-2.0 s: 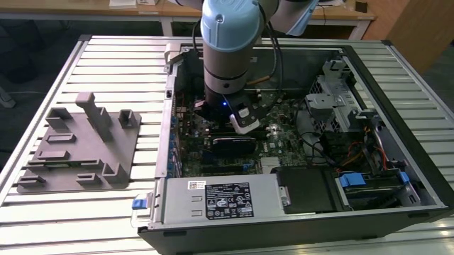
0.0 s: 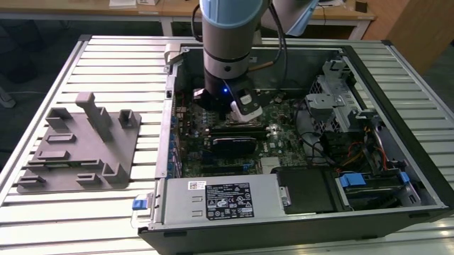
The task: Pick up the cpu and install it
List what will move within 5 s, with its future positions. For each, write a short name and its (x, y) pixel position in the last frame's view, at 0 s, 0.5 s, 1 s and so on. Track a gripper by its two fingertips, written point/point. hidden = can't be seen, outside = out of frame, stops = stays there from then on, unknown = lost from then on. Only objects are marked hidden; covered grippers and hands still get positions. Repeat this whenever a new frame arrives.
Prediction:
gripper: (221, 118)/(221, 117) (222, 117)/(222, 117) (224, 117)/(224, 117) (227, 117)/(227, 117) (230, 117)/(230, 117) (234, 115)/(233, 115) (236, 114)/(236, 114) (238, 112)/(238, 112) (241, 111)/(240, 111) (243, 110)/(243, 110) (244, 109)/(244, 109)

